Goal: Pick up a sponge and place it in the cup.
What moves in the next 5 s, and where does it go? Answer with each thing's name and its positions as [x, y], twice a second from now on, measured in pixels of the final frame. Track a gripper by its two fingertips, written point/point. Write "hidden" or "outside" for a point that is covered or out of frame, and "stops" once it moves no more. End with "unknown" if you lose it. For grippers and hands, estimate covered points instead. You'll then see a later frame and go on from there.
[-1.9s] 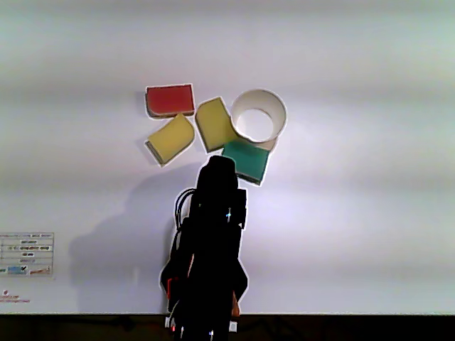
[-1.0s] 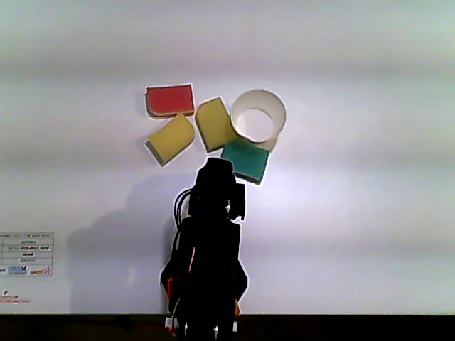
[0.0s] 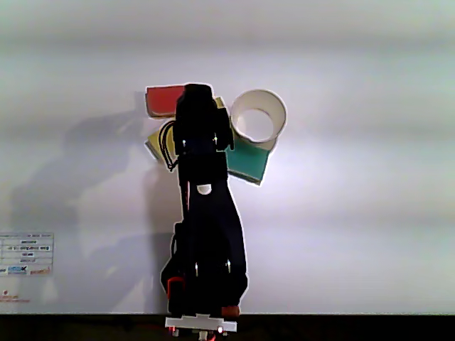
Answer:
yellow sponge: [171, 139] [171, 139] [171, 139] [171, 139] [170, 139] [169, 136] [170, 124] [171, 113] [179, 102] [217, 94] [249, 102]
red sponge: [170, 101] [170, 101] [170, 101] [170, 101] [170, 101] [170, 100] [172, 96] [175, 92] [176, 89] stops
black robot gripper: [193, 96]/[205, 95] [182, 109]/[197, 107] [177, 122]/[195, 119] [171, 133]/[198, 129] [162, 135]/[193, 127] [160, 134]/[188, 127] [162, 123]/[185, 117] [164, 111]/[182, 108] [173, 100]/[187, 99] [211, 91]/[224, 91] [242, 97]/[255, 99]

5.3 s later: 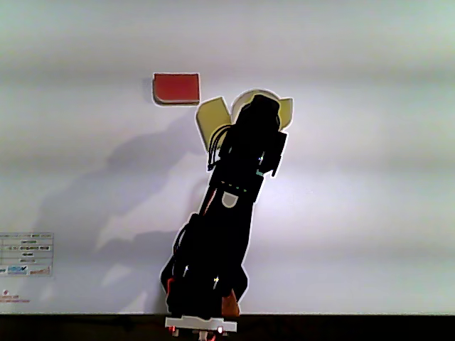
yellow sponge: [267, 113] [267, 117] [267, 121] [268, 124] stops
black robot gripper: [259, 107]/[272, 110] [256, 105]/[272, 109] [253, 104]/[272, 109] [251, 95]/[267, 99] [227, 119]/[239, 121] [215, 143]/[225, 144] [213, 150]/[222, 151] [212, 154]/[222, 155] [211, 158]/[221, 159] stops

